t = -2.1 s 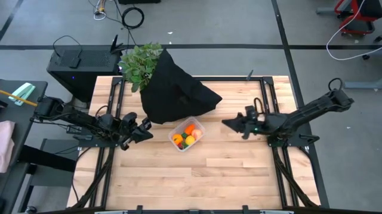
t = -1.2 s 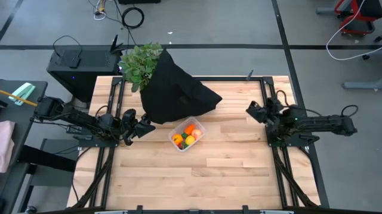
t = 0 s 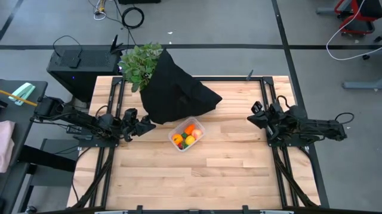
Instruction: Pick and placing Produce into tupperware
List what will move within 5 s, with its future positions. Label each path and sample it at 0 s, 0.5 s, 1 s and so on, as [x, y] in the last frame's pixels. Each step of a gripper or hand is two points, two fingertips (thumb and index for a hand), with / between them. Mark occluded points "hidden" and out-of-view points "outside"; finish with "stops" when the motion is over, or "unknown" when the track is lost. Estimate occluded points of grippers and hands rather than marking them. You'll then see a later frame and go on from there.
robot's left gripper: [155, 126]/[155, 126] [156, 126]/[156, 127] [156, 126]/[156, 127] [156, 126]/[156, 127] [145, 126]/[145, 126] [133, 119]/[133, 120] [135, 119]/[135, 120] [130, 117]/[130, 117] [136, 122]/[136, 123] [146, 131]/[146, 131] [149, 128]/[149, 128]
robot's right gripper: [247, 118]/[247, 118] [239, 121]/[239, 121] stops

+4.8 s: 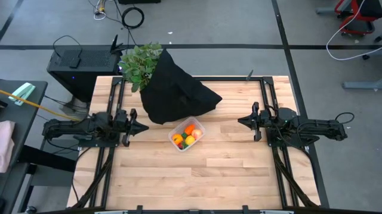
human hand: outside outside outside outside outside outside outside [5, 193]/[9, 201] [10, 200]/[11, 209] [3, 204]/[7, 210] outside

